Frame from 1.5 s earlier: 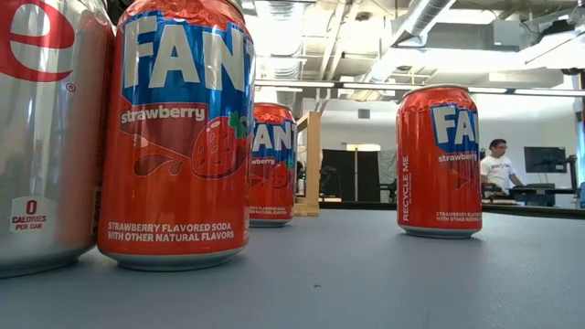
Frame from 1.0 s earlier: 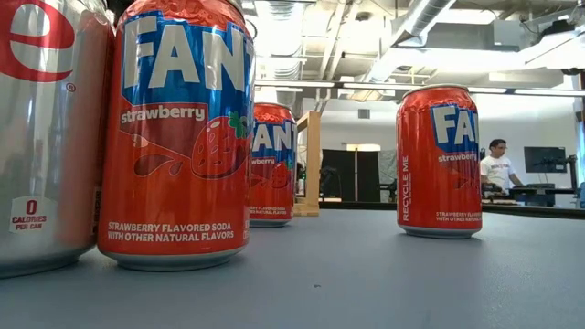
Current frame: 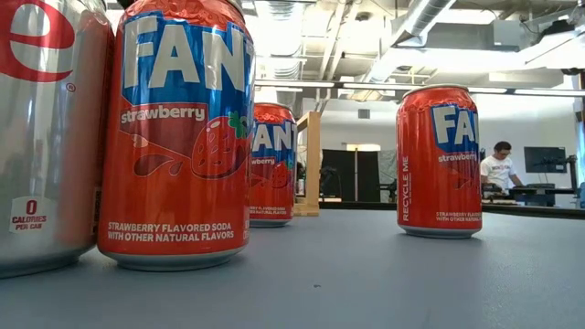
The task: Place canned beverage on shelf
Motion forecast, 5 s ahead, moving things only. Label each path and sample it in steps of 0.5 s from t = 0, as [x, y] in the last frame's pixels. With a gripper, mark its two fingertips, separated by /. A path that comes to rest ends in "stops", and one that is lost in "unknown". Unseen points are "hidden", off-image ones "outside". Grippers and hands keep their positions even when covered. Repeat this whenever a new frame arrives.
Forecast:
silver Diet Coke can: [41, 134] [41, 134] [41, 134] [41, 134] [41, 134] [40, 133] [38, 133] [81, 69] hidden hidden hidden
left gripper: outside outside outside outside outside [14, 46]/[112, 37] [14, 41]/[106, 32] [44, 14]/[126, 14] [85, 49]/[150, 47] [126, 84]/[173, 81] [151, 106]/[187, 101]

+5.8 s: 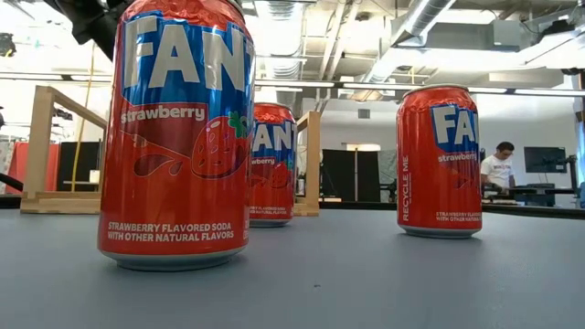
left gripper: [160, 110]/[197, 104] [160, 111]/[197, 106] [157, 113]/[195, 107] [156, 113]/[195, 108] [158, 112]/[197, 107] [159, 112]/[200, 106] [156, 113]/[200, 107] [148, 118]/[196, 110] [139, 122]/[193, 114] [118, 109]/[176, 97] [137, 50]/[187, 46]

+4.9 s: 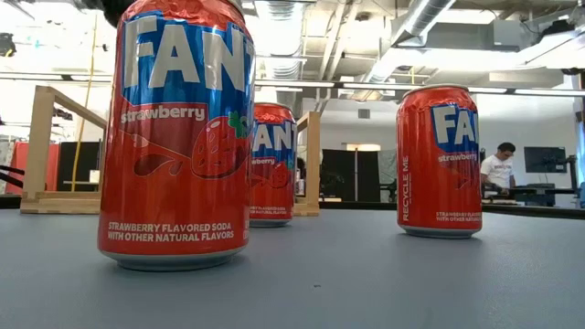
left gripper: [137, 50]/[187, 46] outside outside outside outside [208, 45]/[254, 38] [224, 90]/[278, 84] [231, 105]/[286, 99] [233, 103]/[289, 97] [233, 107]/[288, 102] [232, 109]/[285, 103]

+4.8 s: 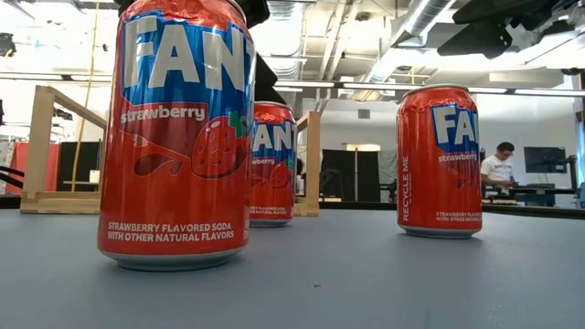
red strawberry Fanta can: [269, 164] [269, 164] [269, 164] [269, 164] [269, 164] [269, 164] [270, 164] [251, 127] [178, 108] [115, 136] [100, 150]
left gripper: [233, 111]/[286, 105] [230, 105]/[284, 99] [215, 102]/[268, 95] [230, 111]/[283, 105] [261, 125]/[244, 120] [271, 140]/[231, 134] [273, 146]/[237, 140] [253, 106]/[221, 104] [183, 90]/[178, 87] [123, 120]/[141, 111] [108, 133]/[130, 121]
right gripper: [438, 51]/[452, 18] [438, 51]/[452, 18] [438, 51]/[452, 18] [439, 51]/[453, 18] [442, 57]/[455, 24] [444, 62]/[457, 30] [445, 64]/[458, 32] [446, 67]/[459, 35] stops

